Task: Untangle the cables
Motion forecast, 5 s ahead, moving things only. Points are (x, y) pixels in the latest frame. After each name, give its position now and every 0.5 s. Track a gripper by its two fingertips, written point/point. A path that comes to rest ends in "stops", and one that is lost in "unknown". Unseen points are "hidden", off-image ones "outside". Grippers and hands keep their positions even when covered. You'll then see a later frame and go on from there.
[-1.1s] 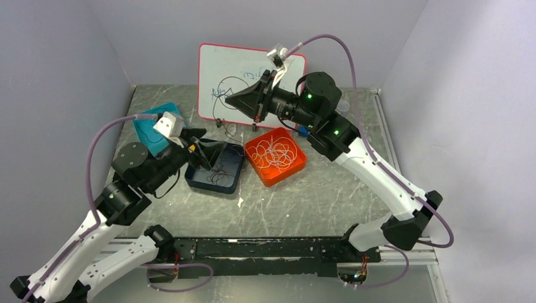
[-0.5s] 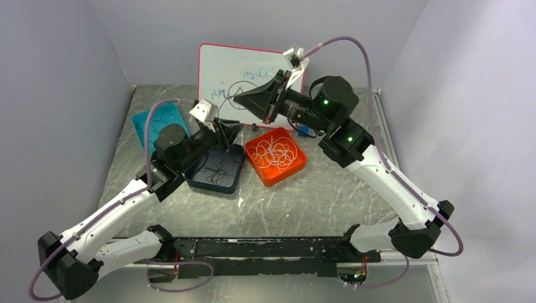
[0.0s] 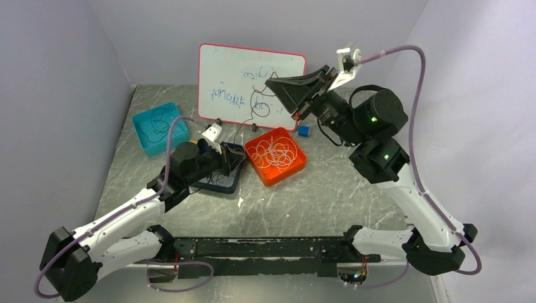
brown cable: (255, 105) (267, 110) (275, 110) (240, 113) (224, 136) (218, 127) (217, 136) (217, 147) (217, 157) (217, 166) (217, 171)
robot's left gripper: (245, 155)/(245, 155) (236, 157)/(236, 157) (222, 148)/(222, 148) (219, 131)/(221, 131) (210, 148)/(224, 147) (202, 160)/(220, 158) (178, 156)/(198, 149) (167, 154)/(190, 147) (167, 156)/(189, 149) (168, 158)/(190, 151) (169, 158)/(192, 152)
robot's right gripper: (268, 79)/(268, 79) (294, 78)/(294, 78) (314, 76)/(314, 76) (251, 100)/(251, 100) (223, 119)/(223, 119) (213, 112)/(213, 112) (210, 117)/(210, 117) (206, 146)/(206, 146) (206, 160)/(206, 160) (215, 164)/(215, 164) (219, 169)/(220, 168)

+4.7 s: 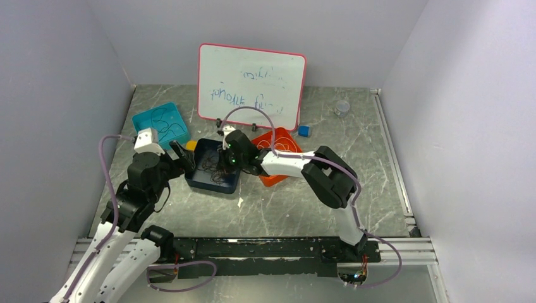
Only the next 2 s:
robot's left gripper: (169, 158)/(191, 151) (170, 158)/(193, 152) (171, 158)/(195, 152) (172, 156)/(197, 151) (155, 154)/(182, 149)
robot's right gripper: (218, 167)/(218, 167) (214, 160)/(220, 157) (220, 151)/(236, 143) (292, 141)/(314, 145) (333, 137)/(359, 146)

